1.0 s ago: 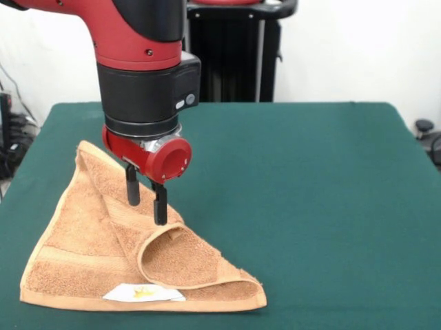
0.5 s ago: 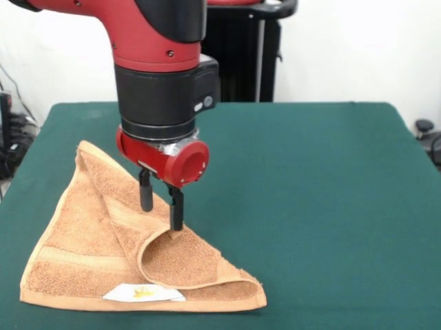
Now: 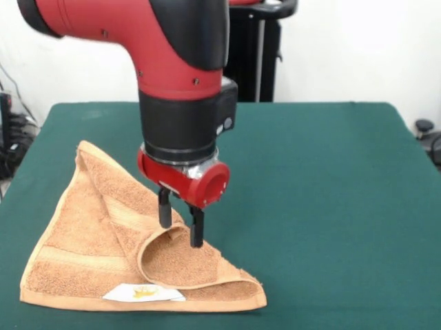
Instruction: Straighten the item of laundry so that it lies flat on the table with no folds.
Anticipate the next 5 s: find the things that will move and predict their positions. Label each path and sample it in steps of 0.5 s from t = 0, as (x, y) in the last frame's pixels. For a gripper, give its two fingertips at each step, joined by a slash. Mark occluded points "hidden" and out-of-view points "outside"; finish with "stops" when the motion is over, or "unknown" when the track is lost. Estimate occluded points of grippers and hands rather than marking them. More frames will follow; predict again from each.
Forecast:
gripper: (193, 247)/(171, 231) (194, 259)/(175, 244) (188, 259)/(170, 244) (175, 251)/(156, 235) (158, 239)/(138, 224) (157, 238)/(137, 223) (161, 242)/(141, 226) (160, 242)/(141, 226) (160, 242)/(141, 226) (166, 249)/(147, 234) (174, 254)/(156, 238)

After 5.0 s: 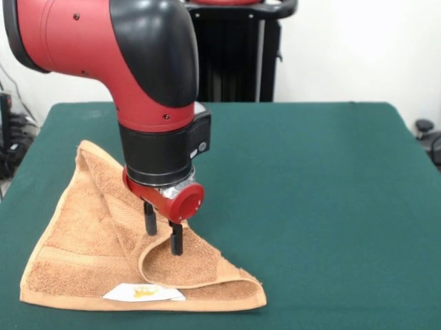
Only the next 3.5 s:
gripper: (174, 254)/(156, 238) (175, 254)/(157, 239) (176, 257)/(158, 241) (170, 252)/(163, 246) (170, 249)/(170, 249) (172, 246)/(172, 246) (179, 218)/(179, 218) (193, 197)/(193, 197)

